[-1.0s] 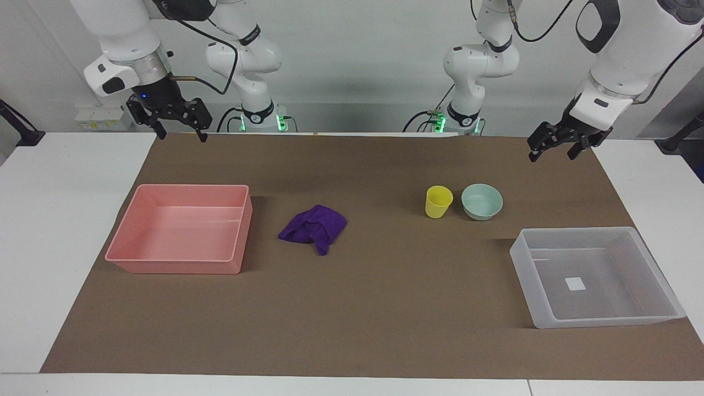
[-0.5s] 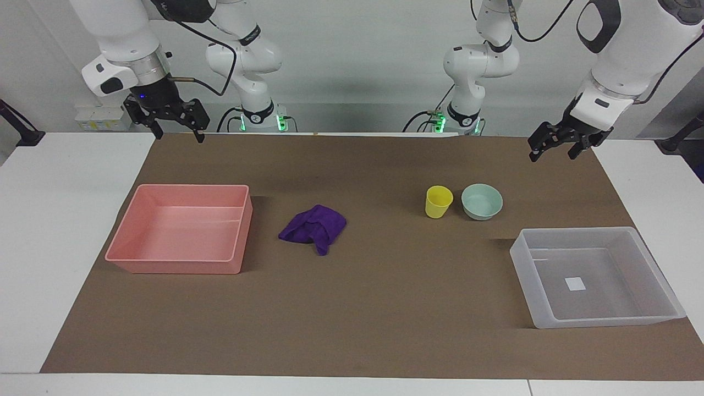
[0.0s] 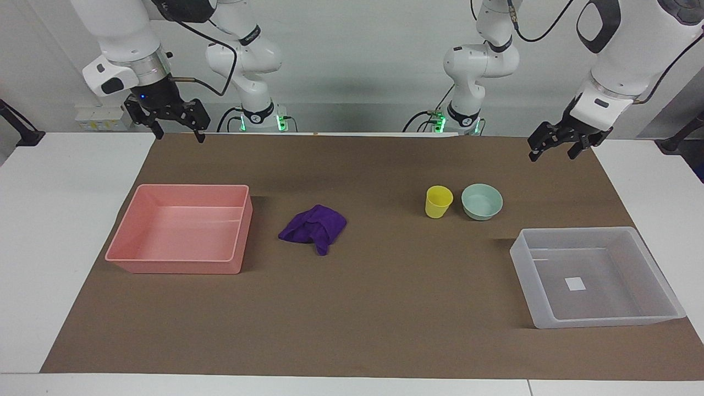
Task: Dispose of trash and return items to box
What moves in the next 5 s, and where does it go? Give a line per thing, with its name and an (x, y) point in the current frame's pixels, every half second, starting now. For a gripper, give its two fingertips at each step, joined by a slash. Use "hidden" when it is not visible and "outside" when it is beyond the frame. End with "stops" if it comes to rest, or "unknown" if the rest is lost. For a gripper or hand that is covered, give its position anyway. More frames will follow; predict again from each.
purple cloth: (313, 228) (313, 228) (313, 228) (313, 229) (313, 232) (311, 228) (271, 218) (194, 218) (180, 228) (190, 234) (191, 232)
pale green bowl: (482, 201) (482, 201) (482, 201) (482, 201) (481, 201) (472, 198) (501, 179) (561, 189) (584, 257) (570, 269) (567, 273)
robot's left gripper: (536, 158)/(571, 155) (536, 157)/(571, 154) (513, 167)/(545, 165) (481, 189)/(509, 187) (476, 194)/(500, 193) (484, 199)/(485, 199) (508, 179)/(509, 179) (578, 186)/(579, 186) (600, 251)/(601, 251) (585, 264)/(586, 264) (581, 274)/(596, 268)
robot's right gripper: (162, 136)/(201, 140) (185, 150)/(223, 152) (256, 197)/(291, 199) (297, 230)/(328, 230) (310, 237)/(330, 236) (314, 231)/(318, 231) (284, 218)/(287, 218) (195, 219)/(199, 219) (182, 231)/(186, 231) (188, 236)/(204, 236) (194, 225)/(226, 228)

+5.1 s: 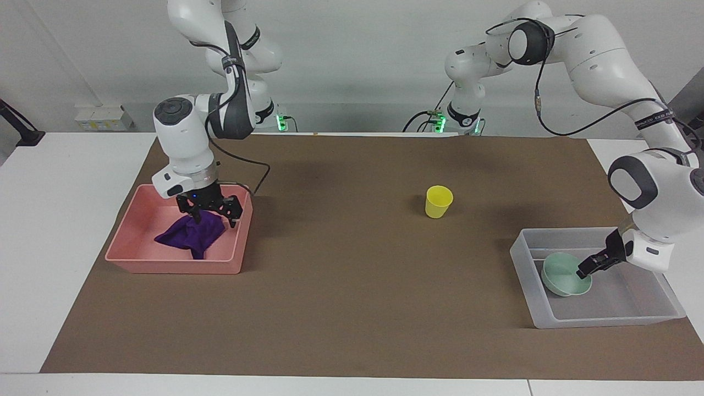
yellow cup: (439, 201) (439, 201) (439, 201) (439, 201) (446, 197) (459, 190) (531, 195) (578, 236) (578, 273) (576, 280) (575, 279)
robot's left gripper: (583, 275)/(603, 267) (543, 233)/(572, 224) (470, 195)/(499, 192) (432, 198)/(458, 198) (442, 201)/(448, 201) (460, 192)/(461, 192) (550, 178)/(551, 178) (597, 239)/(597, 238) (585, 268)/(585, 267) (577, 273)/(594, 266) (583, 233)/(612, 225)
robot's right gripper: (200, 222)/(232, 226) (191, 184)/(227, 189) (159, 140)/(198, 144) stops

